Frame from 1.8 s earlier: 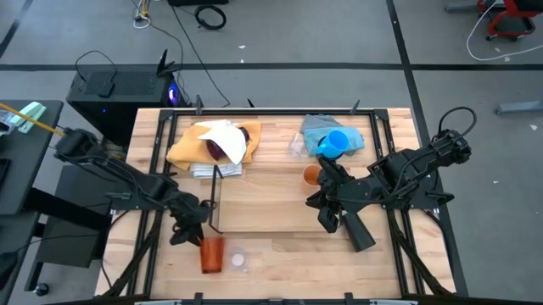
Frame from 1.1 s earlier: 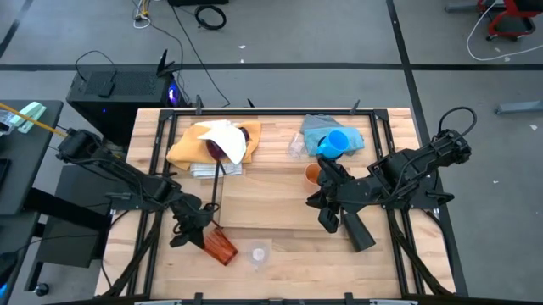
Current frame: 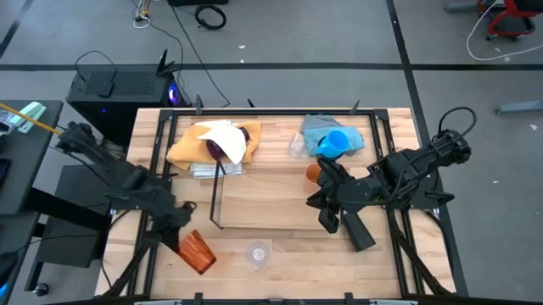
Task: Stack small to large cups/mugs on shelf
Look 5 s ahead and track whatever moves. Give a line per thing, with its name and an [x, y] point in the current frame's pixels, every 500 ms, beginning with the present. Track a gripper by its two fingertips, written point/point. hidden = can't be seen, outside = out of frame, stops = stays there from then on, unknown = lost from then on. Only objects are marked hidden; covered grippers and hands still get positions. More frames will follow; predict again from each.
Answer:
amber textured glass: [196, 252] [190, 166] [220, 157] [259, 166] [270, 165] [274, 165] [281, 178] stops
robot's left gripper: [176, 252]/[176, 252] [171, 176]/[171, 176] [218, 169]/[218, 169] [242, 173]/[242, 174] [252, 164]/[251, 164] [256, 169]/[256, 169] [266, 177]/[266, 178] [270, 174]/[270, 174] stops
robot's right gripper: [307, 204]/[308, 201] [307, 202]/[308, 198] [309, 192]/[310, 188] [332, 175]/[333, 172] [338, 170]/[339, 166] stops

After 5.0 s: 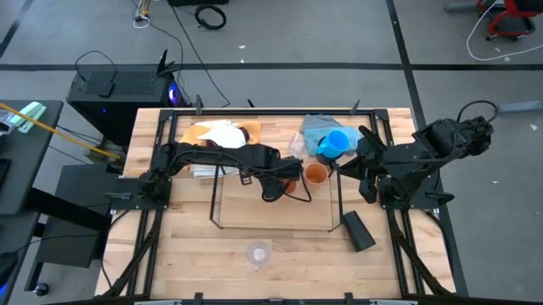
robot's left gripper: [273, 171]/[272, 171] [274, 173]/[272, 173] [274, 174]/[272, 175] [276, 174]/[274, 175] [278, 175]/[275, 176] [279, 176]/[274, 178] [279, 172]/[274, 174] [278, 160]/[273, 163] [280, 153]/[278, 157] [284, 152]/[284, 153] [250, 150]/[250, 151]

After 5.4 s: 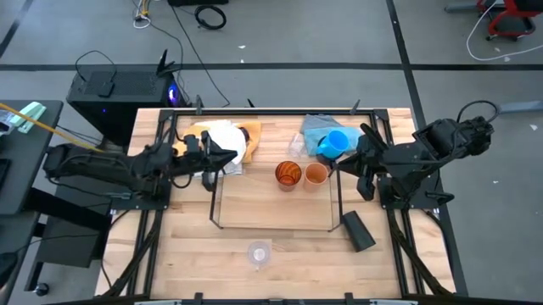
blue plastic mug: [333, 145] [333, 145] [333, 145] [333, 145] [333, 145] [333, 145] [333, 145] [333, 145] [333, 145] [332, 146] [319, 144]
robot's left gripper: [238, 153]/[238, 154] [225, 155]/[225, 156] [216, 156]/[217, 157] stops
robot's right gripper: [338, 169]/[339, 165] [329, 183]/[330, 180] [325, 184]/[326, 181] [326, 154]/[327, 151] [317, 138]/[322, 133] [320, 139]/[327, 134] [327, 137]/[335, 133] [336, 136]/[344, 132] [339, 145]/[347, 141] [339, 143]/[339, 142] [343, 132]/[343, 132]

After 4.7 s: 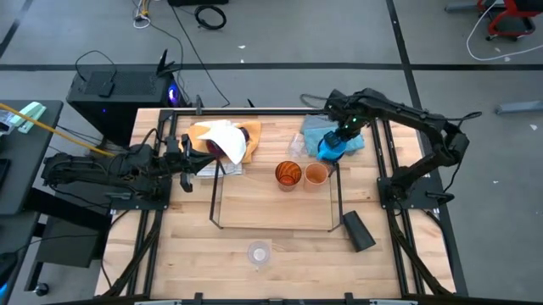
blue plastic mug: [332, 146] [311, 143] [290, 141] [270, 139] [265, 142] [260, 146] [255, 149] [250, 151] [247, 150] [243, 149] [240, 148]
robot's left gripper: [217, 156]/[217, 157] [217, 156]/[217, 157] [217, 156]/[217, 157] [217, 156]/[217, 157] [217, 157]/[217, 158] [217, 158]/[217, 159] [217, 158]/[217, 159] [218, 163]/[218, 165] [225, 164]/[225, 171] [224, 156]/[226, 167] [224, 153]/[227, 164]
robot's right gripper: [341, 139]/[342, 139] [342, 131]/[342, 131] [299, 113]/[299, 113] [281, 135]/[281, 135] [269, 142]/[269, 142] [263, 149]/[263, 149] [266, 145]/[266, 145] [260, 146]/[260, 146] [256, 145]/[256, 145] [254, 145]/[254, 145] [250, 145]/[250, 145]

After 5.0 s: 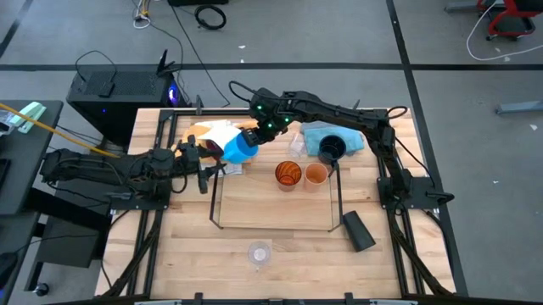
blue plastic mug: [240, 148] [239, 149] [239, 149] [239, 149] [239, 150] [237, 149] [232, 147] [214, 141] [212, 139] [225, 143] [238, 149]
robot's left gripper: [224, 153]/[227, 164] [227, 154]/[230, 163] [228, 156]/[229, 161] [228, 156]/[229, 160] [228, 156]/[229, 160] [228, 156]/[229, 160] [228, 157]/[229, 160] [228, 158]/[228, 160] [228, 158]/[228, 159] [238, 163]/[238, 164] [249, 167]/[249, 168]
robot's right gripper: [250, 145]/[250, 145] [250, 146]/[250, 146] [250, 146]/[250, 146] [250, 146]/[250, 145] [249, 146]/[251, 145] [246, 147]/[252, 144] [244, 142]/[250, 140] [244, 142]/[250, 139] [251, 126]/[257, 123] [262, 110]/[268, 107] [265, 114]/[270, 111]

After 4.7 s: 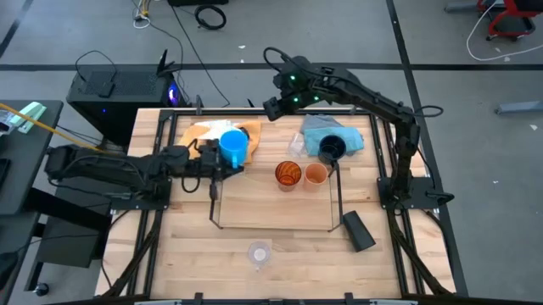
blue plastic mug: [233, 147] [241, 150] [248, 154] [254, 157] [254, 157] [257, 152] [264, 149] [262, 155] [261, 160] [260, 167] [262, 165]
robot's left gripper: [245, 168]/[245, 169] [249, 171]/[249, 172] [255, 175]/[254, 176] [263, 180]/[263, 181] [263, 174]/[263, 175] [262, 157]/[262, 158] [272, 158]/[272, 159] [269, 167]/[269, 167] [270, 171]/[270, 171] [268, 182]/[268, 183] [270, 183]/[270, 184]
robot's right gripper: [264, 112]/[269, 110] [265, 115]/[271, 112] [266, 114]/[272, 111] [266, 115]/[272, 111] [266, 115]/[272, 111] [266, 115]/[272, 111] [265, 117]/[271, 114] [264, 119]/[270, 115] [264, 119]/[270, 115] [264, 119]/[270, 115] [263, 123]/[269, 119]

